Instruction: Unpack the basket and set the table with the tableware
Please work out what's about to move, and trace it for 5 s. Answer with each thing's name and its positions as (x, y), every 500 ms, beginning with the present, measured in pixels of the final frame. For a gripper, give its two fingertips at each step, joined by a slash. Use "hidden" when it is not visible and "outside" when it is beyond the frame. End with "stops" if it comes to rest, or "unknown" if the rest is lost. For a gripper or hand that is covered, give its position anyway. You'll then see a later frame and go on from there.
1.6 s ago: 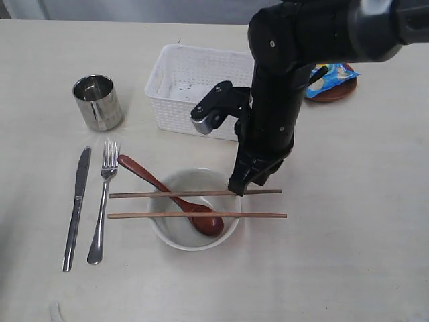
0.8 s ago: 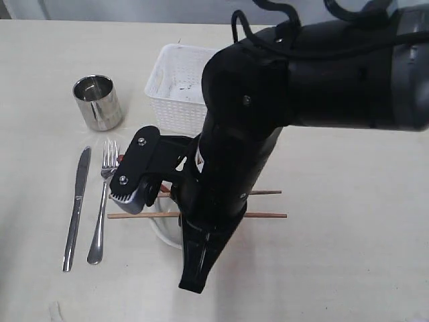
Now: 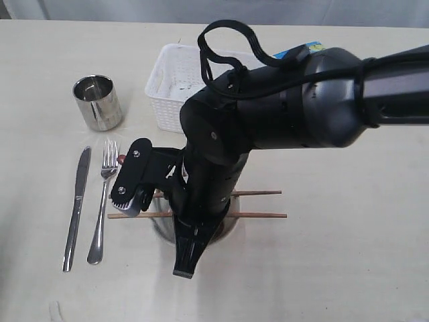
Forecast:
wooden chopstick: (197, 215) (197, 210) (198, 204) (198, 198) stops
white plastic basket: (212, 93) (212, 93) (212, 93) (212, 93) (212, 93) (213, 78) (234, 23) (306, 39) (378, 55) (349, 62) (300, 72)
blue chip bag: (315, 68) (315, 68) (315, 68) (315, 68) (315, 68) (315, 68) (315, 68) (313, 68) (311, 68) (266, 77) (212, 87)
brown round plate: hidden hidden hidden (320, 79) (320, 79) (320, 79) (320, 79) (318, 79) (316, 80) (271, 88) (219, 98)
robot's right gripper: (191, 228)/(191, 228) (191, 216)/(191, 216) (183, 202)/(183, 202) (270, 80)/(270, 80) (216, 90)/(234, 67) (213, 130)/(220, 118) outside (395, 33)/(396, 32) (364, 67)/(365, 67) (309, 75)/(310, 75) (248, 84)/(249, 84)

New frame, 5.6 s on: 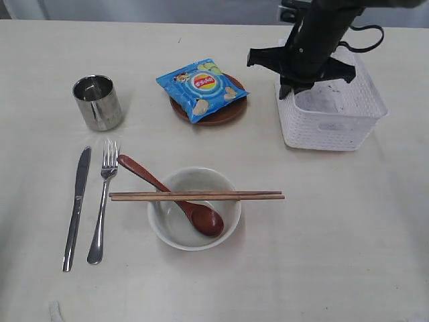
white plastic basket: (330, 97) (328, 105) (323, 104) stops
robot's right gripper: (282, 98)/(283, 98) (278, 112)/(279, 112) (273, 107)/(274, 108) (262, 84)/(289, 94) outside outside outside outside outside outside outside

